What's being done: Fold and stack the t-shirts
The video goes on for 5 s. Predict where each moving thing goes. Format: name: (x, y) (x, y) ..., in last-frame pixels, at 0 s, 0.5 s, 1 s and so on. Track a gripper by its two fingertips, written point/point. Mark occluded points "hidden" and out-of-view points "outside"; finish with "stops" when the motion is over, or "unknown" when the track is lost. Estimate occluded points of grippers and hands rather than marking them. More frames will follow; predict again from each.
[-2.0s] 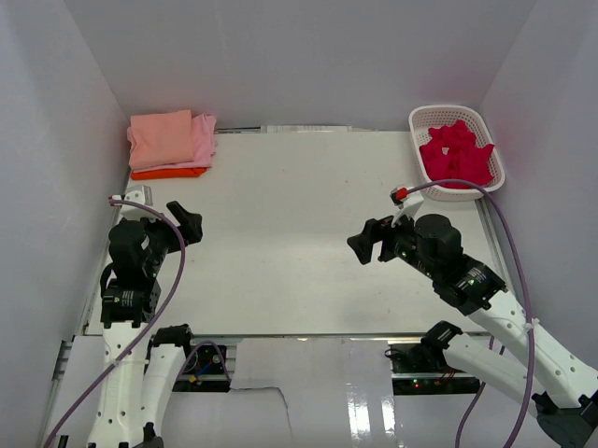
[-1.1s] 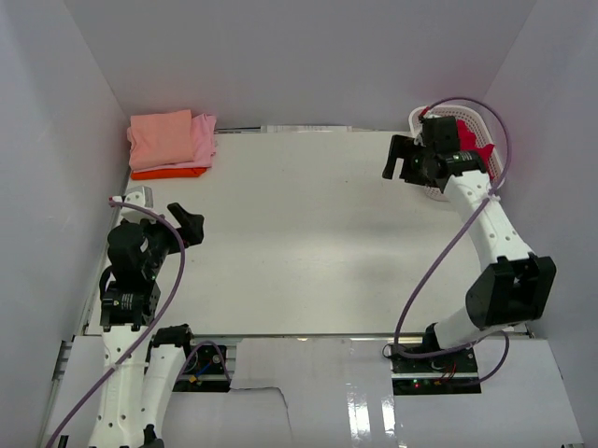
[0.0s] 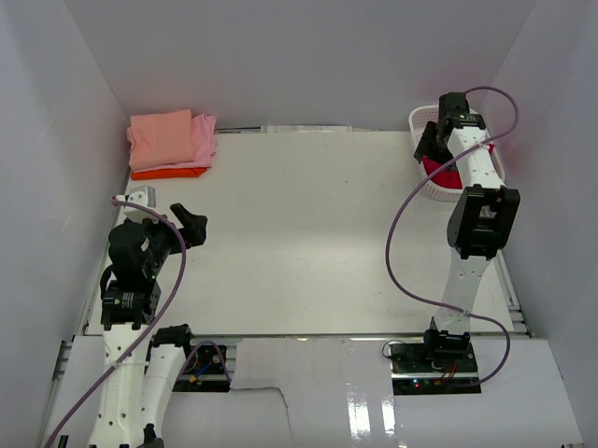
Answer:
red t-shirt: (456, 157) (456, 157) (455, 156) (447, 122) (398, 177) (352, 253) (314, 301) (268, 331) (313, 291) (322, 290) (330, 267)
robot's left gripper: (175, 223)/(204, 216) (175, 223)/(204, 216) (179, 223)/(208, 217) (180, 223)/(209, 217) (180, 223)/(209, 217) (180, 222)/(209, 218) (176, 222)/(206, 218) (159, 229)/(188, 216) (164, 229)/(193, 216) (182, 222)/(210, 215) (192, 220)/(219, 217)
robot's right gripper: (423, 163)/(446, 171) (430, 172)/(440, 176) (435, 160)/(435, 160) (436, 65)/(436, 65) (384, 92)/(384, 92) (343, 204)/(343, 204) (266, 299)/(266, 299) (209, 349)/(209, 349) (300, 208)/(300, 208) (330, 217)/(330, 217) (338, 193)/(338, 193)

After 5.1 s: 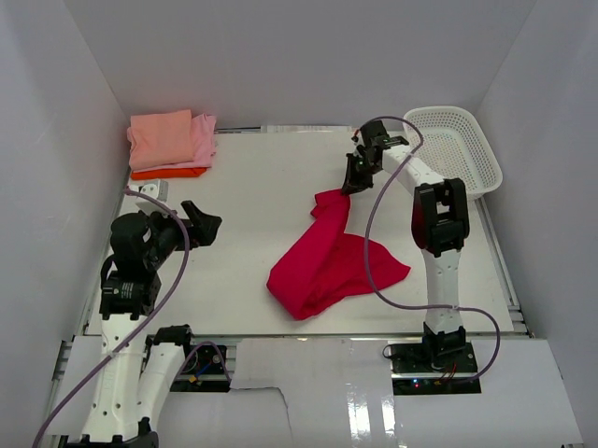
red t-shirt: (332, 261) (335, 258) (337, 257) (337, 257) (337, 257) (337, 257) (337, 257) (330, 254) (333, 247) (356, 234) (354, 233)
robot's left gripper: (191, 220)/(219, 217) (198, 217)/(225, 217) (200, 217)/(226, 216) (200, 215)/(226, 215) (200, 214)/(226, 215) (200, 214)/(226, 215) (200, 214)/(226, 215) (188, 216)/(216, 212) (160, 228)/(187, 212) (187, 213)/(214, 206) (249, 221)/(266, 222)
robot's right gripper: (343, 193)/(343, 193) (347, 184)/(363, 185) (340, 202)/(355, 189) (335, 210)/(347, 190) (336, 211)/(345, 195) (332, 204)/(338, 191) (337, 195)/(339, 192) (316, 175)/(316, 175) (275, 148)/(275, 148) (369, 115)/(369, 115) (369, 124)/(369, 124)

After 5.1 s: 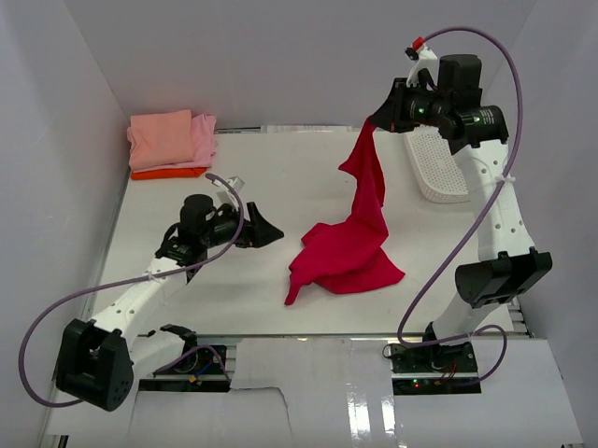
red t-shirt: (354, 233) (354, 233) (354, 233) (345, 227) (317, 205) (294, 191) (296, 207) (298, 223) (299, 228) stops
robot's left gripper: (266, 231)/(282, 233) (277, 263)/(295, 265) (295, 266)/(304, 267) (306, 253)/(306, 253) (249, 183)/(249, 183) (223, 186)/(223, 186) (242, 248)/(244, 248) (252, 252)/(259, 252) (243, 239)/(257, 238) (249, 197)/(270, 196) (260, 172)/(279, 173)
robot's right gripper: (370, 120)/(370, 120) (370, 119)/(370, 119) (370, 120)/(370, 120) (378, 125)/(378, 125) (405, 131)/(405, 131) (414, 132)/(414, 132) (411, 167)/(411, 167) (416, 159)/(416, 159) (414, 161)/(414, 161) (411, 164)/(411, 164) (409, 164)/(409, 164)

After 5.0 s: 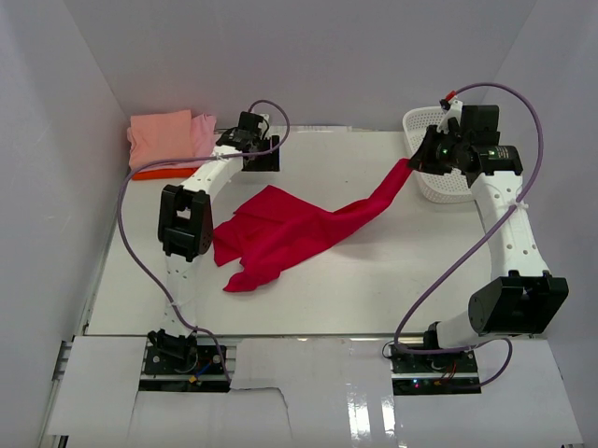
red t-shirt: (298, 229) (297, 229) (295, 222) (292, 211) (286, 202) (281, 206) (290, 214) (292, 214) (294, 213) stops
robot's left gripper: (260, 169)/(279, 169) (257, 184)/(276, 185) (264, 192)/(276, 192) (271, 197)/(271, 197) (234, 146)/(234, 146) (215, 192)/(215, 192) (227, 251)/(227, 251) (226, 203)/(226, 203) (249, 203)/(249, 203) (237, 186)/(250, 180) (201, 190)/(220, 182)
robot's right gripper: (409, 164)/(409, 164) (408, 164)/(408, 164) (406, 165)/(406, 165) (405, 165)/(405, 165) (389, 174)/(389, 174) (391, 192)/(391, 192) (396, 213)/(396, 213) (398, 204)/(398, 204) (398, 202)/(398, 202) (398, 200)/(398, 200) (395, 198)/(395, 198)

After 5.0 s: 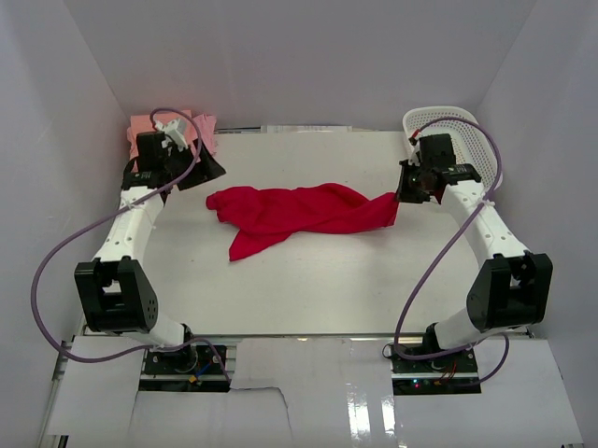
robot's left gripper: (204, 178)/(224, 171) (203, 213)/(223, 208) (206, 210)/(218, 208) (209, 218)/(218, 217) (209, 219)/(218, 218) (212, 213)/(221, 213) (216, 216)/(223, 215) (217, 217)/(223, 217) (225, 219)/(229, 219) (227, 218)/(227, 218) (197, 172)/(197, 172)
robot's right gripper: (396, 199)/(396, 199) (386, 194)/(386, 194) (380, 189)/(380, 189) (379, 189)/(379, 189) (378, 189)/(378, 189) (378, 189)/(378, 189) (378, 189)/(378, 189) (378, 189)/(378, 189) (378, 189)/(378, 189) (378, 189)/(378, 189) (378, 164)/(378, 164)

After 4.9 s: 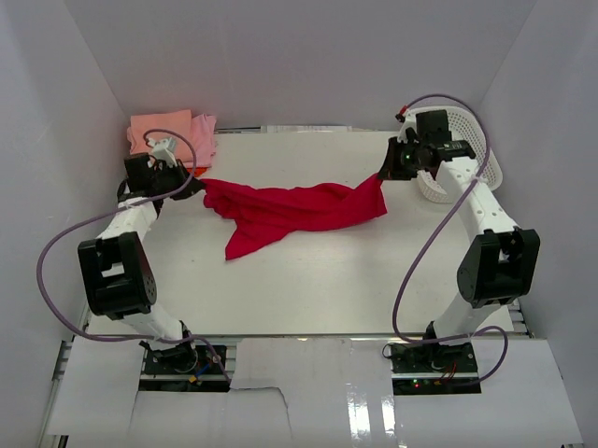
red t-shirt: (292, 210) (294, 212) (296, 213) (330, 244) (335, 271) (342, 300) (308, 318) (299, 307) (293, 310) (288, 303) (284, 281)
robot's left gripper: (204, 185)/(204, 185) (184, 133)/(184, 133) (181, 157)/(181, 157) (185, 193)/(185, 193) (177, 218)/(177, 218) (144, 221)/(144, 221) (114, 251)/(114, 251) (156, 249)/(156, 249) (187, 243)/(187, 243) (199, 218)/(199, 218) (208, 196)/(208, 196)
robot's right gripper: (378, 177)/(378, 177) (368, 129)/(368, 129) (383, 143)/(383, 143) (420, 179)/(420, 179) (467, 214)/(467, 214) (480, 212)/(480, 212) (492, 249)/(492, 249) (406, 170)/(406, 170) (373, 193)/(373, 193) (354, 174)/(354, 174) (342, 165)/(342, 165)

